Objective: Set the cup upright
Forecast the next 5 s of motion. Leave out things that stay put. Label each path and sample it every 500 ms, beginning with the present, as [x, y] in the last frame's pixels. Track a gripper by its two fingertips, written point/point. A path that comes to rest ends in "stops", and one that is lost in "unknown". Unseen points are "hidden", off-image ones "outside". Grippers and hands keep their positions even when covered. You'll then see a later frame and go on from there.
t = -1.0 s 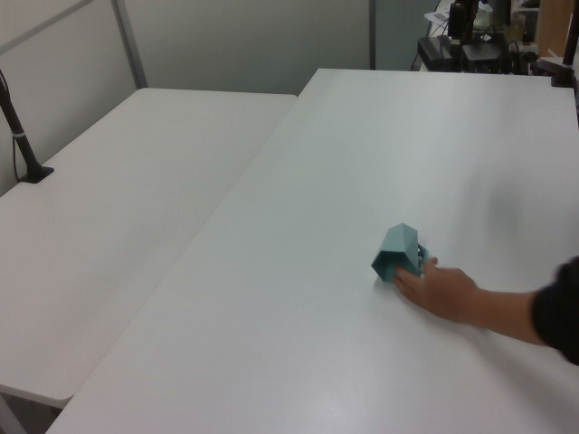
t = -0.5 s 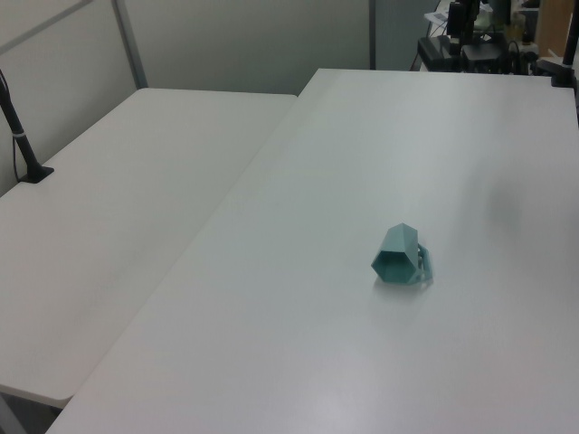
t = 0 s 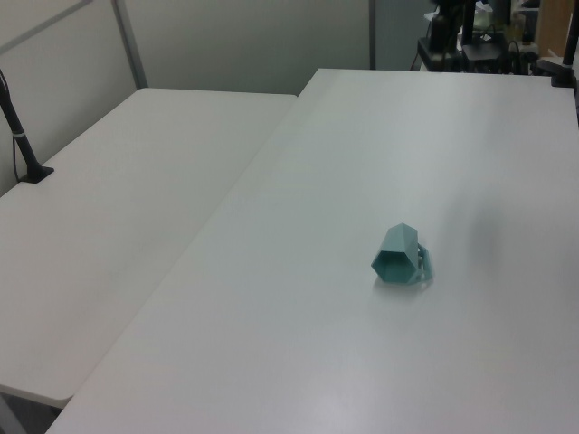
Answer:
teal hexagonal cup: [400, 256] [400, 256] [400, 256] [400, 256] [400, 256] hidden [400, 256] [400, 255] [401, 254] [402, 252] [394, 213]
gripper: [450, 52]/[437, 69] [410, 100]/[397, 137] [402, 128]/[394, 178] [405, 180]/[402, 232] [408, 220]/[404, 269] [397, 232]/[393, 279] [391, 235]/[387, 278] [390, 242]/[388, 270] [389, 241]/[388, 247] [391, 240]/[391, 245] [392, 199]/[391, 202]

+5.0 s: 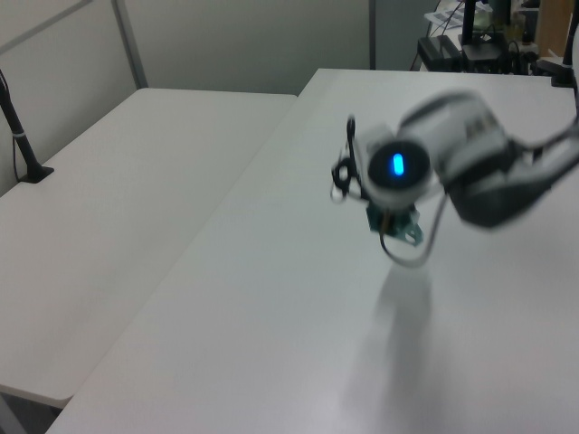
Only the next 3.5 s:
teal hexagonal cup: [394, 212] [398, 170] [417, 153] [422, 158] [421, 170] [422, 175] stops
gripper: [392, 196]/[391, 200] [391, 137]/[389, 140] [428, 125]/[427, 126] [429, 141]/[428, 142] [429, 153]/[427, 154] [430, 157]/[427, 158] [439, 147]/[422, 157] [446, 61]/[425, 72]

